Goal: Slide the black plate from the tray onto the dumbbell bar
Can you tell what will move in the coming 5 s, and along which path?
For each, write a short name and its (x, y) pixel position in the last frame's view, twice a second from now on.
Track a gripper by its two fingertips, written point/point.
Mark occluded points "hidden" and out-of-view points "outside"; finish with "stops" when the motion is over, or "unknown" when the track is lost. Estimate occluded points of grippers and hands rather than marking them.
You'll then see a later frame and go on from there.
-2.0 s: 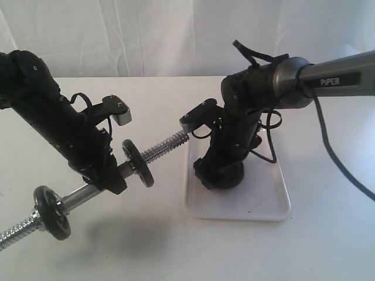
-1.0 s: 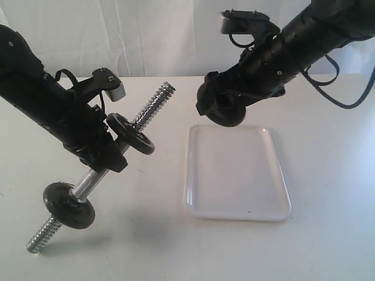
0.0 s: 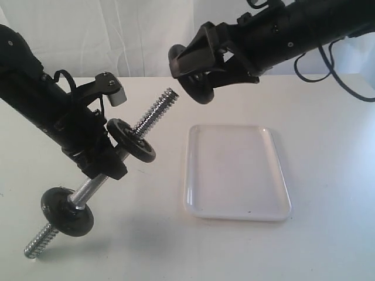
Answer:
black weight plate: (191, 74) (191, 79) (191, 84) (190, 88) (184, 94) (181, 96) (181, 97) (175, 104) (168, 112) (159, 123) (143, 142)
chrome dumbbell bar with plates: (101, 174) (101, 176) (102, 177) (103, 179) (103, 179) (101, 179) (101, 180) (100, 180) (99, 181) (98, 182) (96, 183)
robot's left gripper: (119, 162)/(126, 172) (122, 167)/(127, 179) (122, 167)/(127, 179) (122, 167)/(127, 179) (122, 167)/(127, 179) (121, 169)/(126, 181) (121, 169)/(126, 181) (118, 172)/(122, 185) stops
robot's right gripper: (175, 70)/(208, 81) (198, 85)/(224, 101) (192, 81)/(217, 98) (173, 83)/(200, 98) (170, 91)/(198, 102) (163, 94)/(192, 104) (163, 94)/(192, 104) (159, 101)/(187, 113) (156, 103)/(183, 114) (143, 117)/(171, 125) (122, 144)/(153, 148)

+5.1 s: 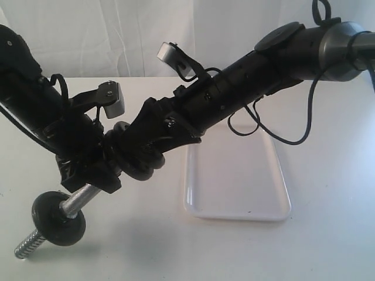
black weight plate: (139, 145) (135, 146) (135, 147) (135, 147) (136, 145) (139, 136) (141, 132) (141, 131) (145, 122) (142, 118) (144, 121)
chrome dumbbell bar with plates: (96, 183) (93, 184) (92, 184) (92, 184) (93, 182) (97, 175) (99, 172) (99, 172) (101, 169) stops
robot's left gripper: (118, 174)/(120, 187) (114, 175)/(116, 189) (113, 175)/(115, 189) (113, 175)/(115, 189) (113, 175)/(115, 189) (115, 169)/(118, 183) (121, 163)/(124, 176) (121, 162)/(125, 175) (122, 159)/(125, 173) (121, 154)/(124, 168) (121, 154)/(124, 168)
robot's right gripper: (119, 145)/(151, 149) (114, 147)/(147, 149) (114, 148)/(147, 149) (114, 149)/(147, 149) (115, 149)/(147, 148) (118, 141)/(151, 136) (121, 134)/(155, 128) (121, 133)/(155, 127) (125, 126)/(159, 116) (122, 118)/(159, 115) (125, 121)/(165, 121)

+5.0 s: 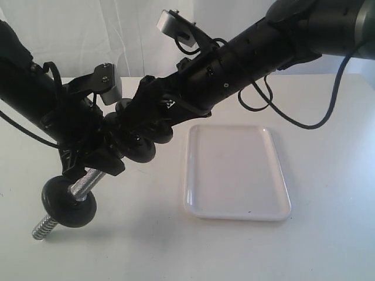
black weight plate: (144, 121) (144, 116) (145, 115) (136, 136) (129, 148) (127, 149) (128, 137) (136, 114) (137, 104) (136, 100) (135, 97)
chrome dumbbell bar with plates: (101, 167) (102, 164) (103, 163) (98, 172) (92, 177) (90, 177) (93, 166) (105, 154) (114, 151) (122, 147) (130, 143)
robot's left gripper: (121, 154)/(124, 168) (122, 152)/(125, 166) (123, 149)/(126, 163) (122, 153)/(125, 167) (109, 166)/(109, 182) (110, 162)/(111, 178) (111, 153)/(115, 168) (121, 129)/(132, 138) (128, 131)/(142, 133) (128, 133)/(143, 131) (134, 123)/(148, 118)
robot's right gripper: (125, 121)/(165, 121) (125, 113)/(166, 116) (125, 109)/(167, 117) (125, 103)/(168, 111) (127, 96)/(170, 108) (177, 106)/(190, 106) (190, 109)/(190, 109) (207, 117)/(207, 117) (241, 125)/(241, 125) (243, 129)/(243, 129) (244, 131)/(244, 130)

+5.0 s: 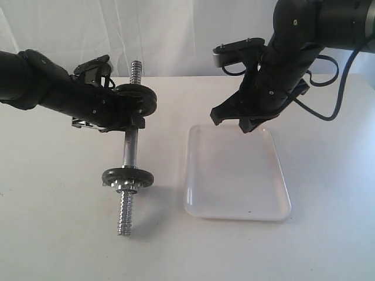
black weight plate: (135, 97) (145, 106) (149, 114) (150, 119) (151, 121) (152, 122) (170, 121) (180, 121) (173, 121) (169, 120) (169, 120)
chrome dumbbell bar with plates: (130, 143) (137, 147) (139, 150) (140, 152) (140, 153) (141, 153) (159, 152) (172, 152) (165, 152) (159, 151) (159, 151)
robot's left gripper: (134, 123)/(148, 118) (144, 131)/(158, 125) (146, 137)/(159, 131) (146, 139)/(160, 133) (147, 142)/(160, 135) (148, 142)/(161, 136) (152, 127)/(168, 118) (160, 124)/(161, 123) (157, 141)/(158, 140) (157, 143)/(159, 143) (157, 144)/(158, 143)
robot's right gripper: (244, 131)/(244, 130) (244, 131)/(244, 131) (244, 131)/(244, 131) (245, 135)/(245, 135) (245, 140)/(245, 140) stops

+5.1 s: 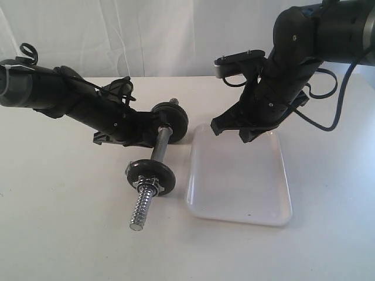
black weight plate: (169, 120) (168, 120) (164, 120) (158, 120) (151, 119) (148, 118) (156, 119) (163, 120) (164, 120) (161, 119) (156, 119)
chrome dumbbell bar with plates: (159, 151) (158, 151) (154, 151) (147, 151) (139, 150) (135, 149) (144, 150) (152, 151) (154, 151) (149, 150) (144, 150)
robot's left gripper: (157, 144)/(158, 144) (155, 145)/(157, 144) (144, 146)/(146, 145) (137, 141)/(138, 140) (132, 154)/(134, 154) (132, 155)/(134, 154) (139, 152)/(140, 151) stops

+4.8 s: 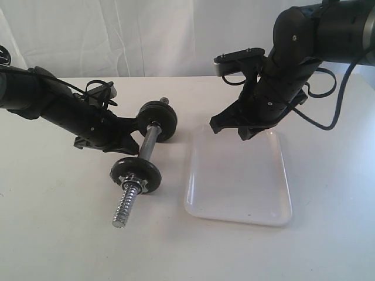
black weight plate: (157, 119) (155, 119) (154, 119) (154, 119) (151, 118) (146, 118) (139, 117) stops
chrome dumbbell bar with plates: (145, 150) (143, 150) (142, 150) (141, 150) (139, 149) (133, 149) (126, 149) stops
robot's left gripper: (139, 152)/(140, 151) (139, 151)/(140, 151) (138, 150)/(140, 149) (132, 150)/(134, 150) (105, 118)/(107, 117) (64, 120)/(66, 120) (16, 154)/(19, 154) outside outside outside outside
robot's right gripper: (243, 137)/(243, 137) (243, 137)/(243, 137) (243, 137)/(243, 137) (243, 137)/(243, 137) (242, 144)/(242, 144) (246, 112)/(246, 112) (297, 91)/(297, 91) (342, 111)/(342, 111) (349, 156)/(349, 156) stops

